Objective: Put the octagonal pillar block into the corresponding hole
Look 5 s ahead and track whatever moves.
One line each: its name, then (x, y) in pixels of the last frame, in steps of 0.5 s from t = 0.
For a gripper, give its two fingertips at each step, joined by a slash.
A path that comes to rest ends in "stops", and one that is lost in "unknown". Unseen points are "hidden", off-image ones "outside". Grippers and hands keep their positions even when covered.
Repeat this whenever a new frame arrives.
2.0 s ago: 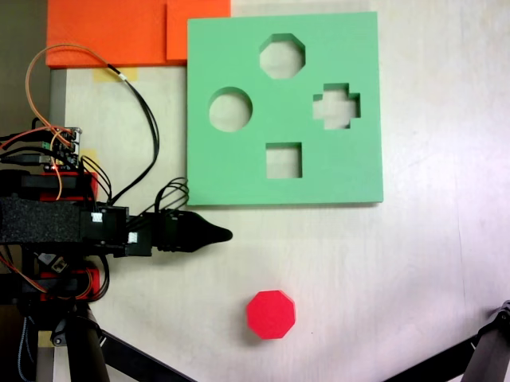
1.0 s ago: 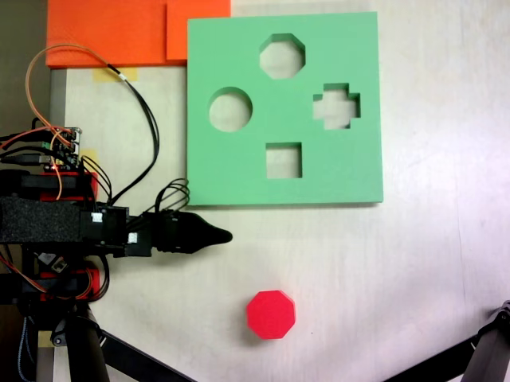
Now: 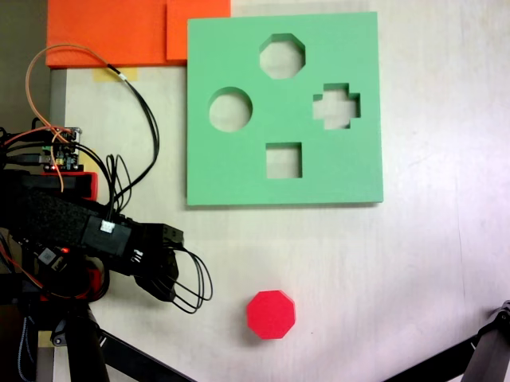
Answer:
red octagonal block: (271, 314) (271, 314) (271, 314) (271, 314) (271, 310) (262, 308) (249, 258) (252, 164) (264, 102) (273, 64) (280, 49)
black robot gripper: (168, 259)/(167, 299) (208, 274)/(205, 332) (269, 291)/(266, 354) (274, 296)/(269, 367) (273, 292)/(267, 334) (264, 288)/(257, 331) (245, 238)/(241, 280) (242, 145)/(241, 186) (254, 82)/(251, 124) (262, 47)/(259, 89) (270, 34)/(265, 75)

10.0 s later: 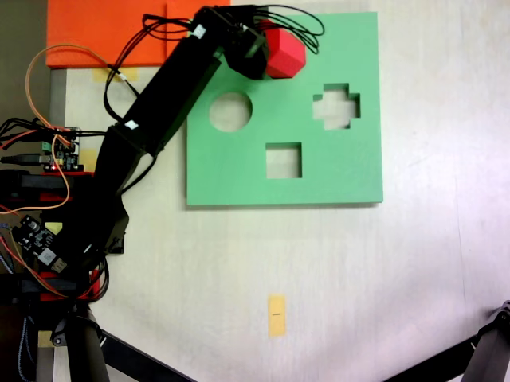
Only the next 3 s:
black robot gripper: (267, 34)/(262, 76) (274, 35)/(268, 77) (277, 36)/(279, 78) (276, 38)/(277, 101) (258, 35)/(264, 99) (246, 133)/(259, 179) (233, 230)/(254, 259)

